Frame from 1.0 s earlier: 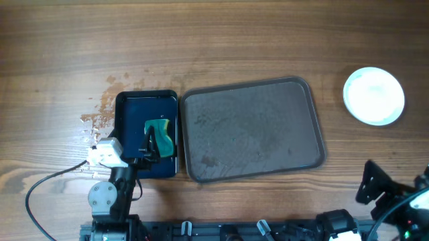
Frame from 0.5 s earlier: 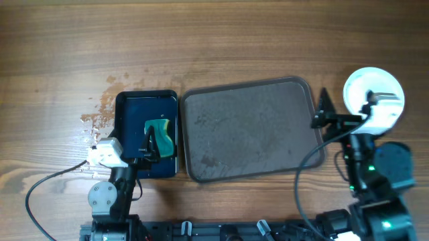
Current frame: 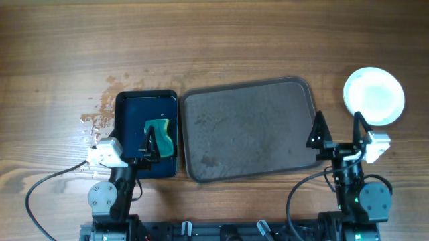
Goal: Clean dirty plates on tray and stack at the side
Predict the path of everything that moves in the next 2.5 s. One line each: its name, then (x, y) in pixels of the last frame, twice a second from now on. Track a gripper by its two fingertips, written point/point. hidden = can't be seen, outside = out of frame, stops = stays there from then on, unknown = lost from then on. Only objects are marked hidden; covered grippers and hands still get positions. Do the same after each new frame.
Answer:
robot's right gripper: (319, 113)/(355, 113) (309, 120)/(343, 116) (297, 128)/(332, 120) stops

